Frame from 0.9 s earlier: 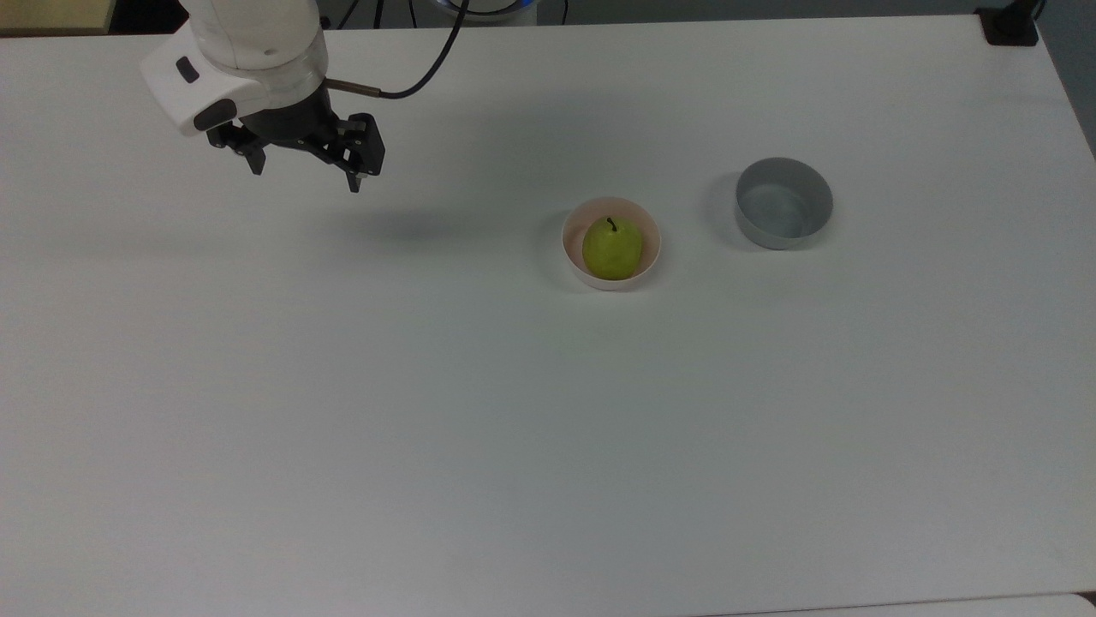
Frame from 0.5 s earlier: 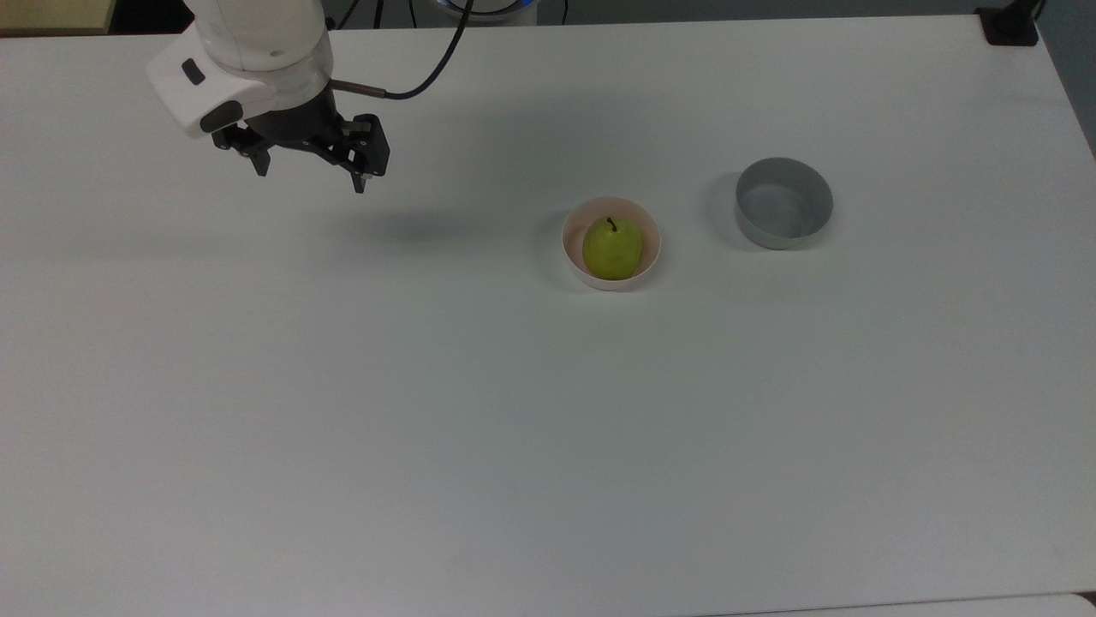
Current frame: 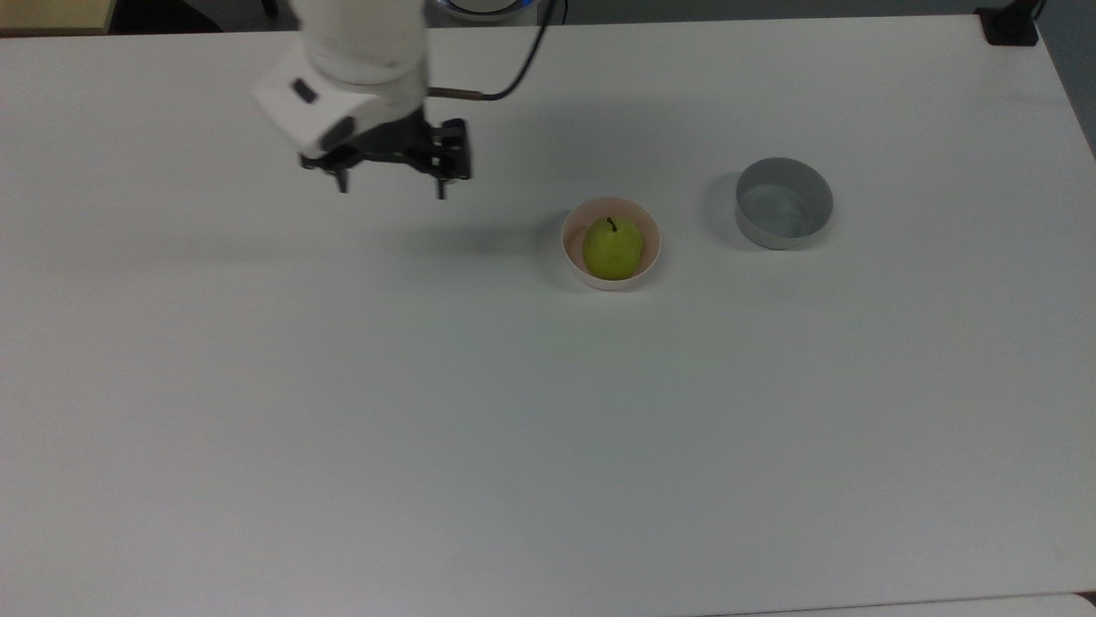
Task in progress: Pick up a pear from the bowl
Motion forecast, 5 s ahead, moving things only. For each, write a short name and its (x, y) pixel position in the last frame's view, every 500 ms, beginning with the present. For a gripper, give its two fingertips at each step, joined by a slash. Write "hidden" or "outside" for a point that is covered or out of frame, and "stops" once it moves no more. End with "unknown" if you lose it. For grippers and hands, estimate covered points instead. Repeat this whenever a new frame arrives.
green pear: (611, 249) (611, 249) (611, 249) (611, 249) (612, 249) (612, 250) (584, 247) (479, 231) (365, 219) (352, 265) (356, 276)
gripper: (353, 186)/(441, 192) (481, 185)/(564, 178) (552, 211)/(625, 197) (586, 228)/(654, 215) (591, 249)/(652, 236) (592, 251)/(641, 240) (577, 245)/(629, 233) (473, 216)/(533, 205) (337, 214)/(398, 204) (322, 261)/(378, 252) (328, 272)/(383, 263)

